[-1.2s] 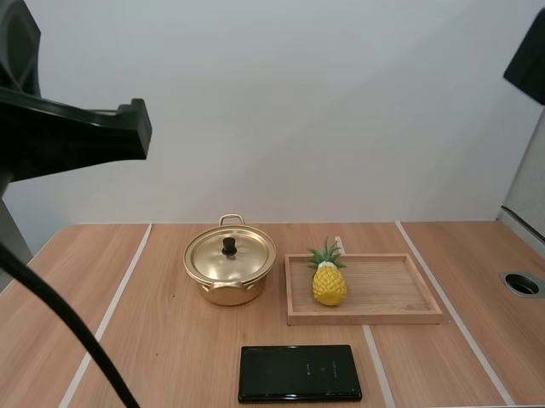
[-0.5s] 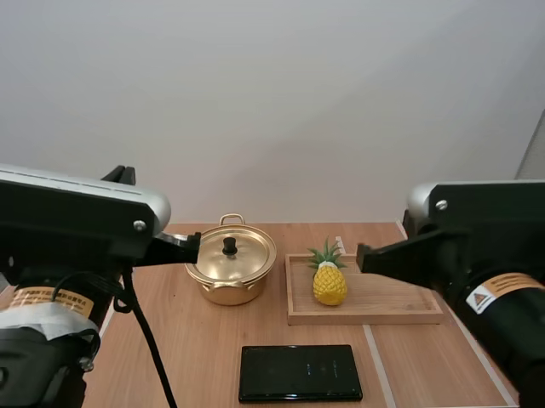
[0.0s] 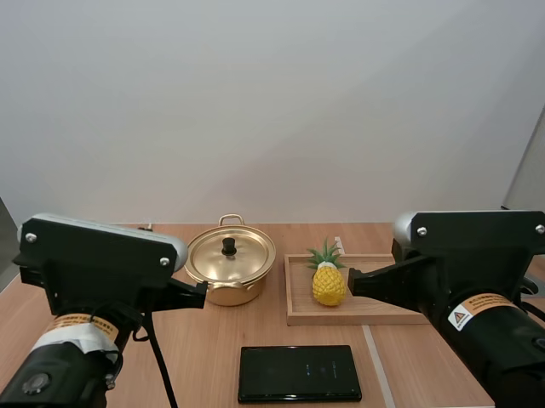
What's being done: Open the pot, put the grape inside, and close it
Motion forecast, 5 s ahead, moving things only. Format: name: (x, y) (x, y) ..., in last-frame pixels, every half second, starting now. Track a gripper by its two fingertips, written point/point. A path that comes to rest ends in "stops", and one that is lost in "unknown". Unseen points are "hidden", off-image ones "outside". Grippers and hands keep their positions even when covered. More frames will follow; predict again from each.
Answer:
robot's left gripper: (146, 234)/(147, 234) (153, 245)/(154, 245) (160, 265)/(161, 265) (161, 288)/(162, 288) stops
robot's right gripper: (400, 244)/(400, 244) (391, 277)/(391, 277) (389, 297)/(389, 297) stops

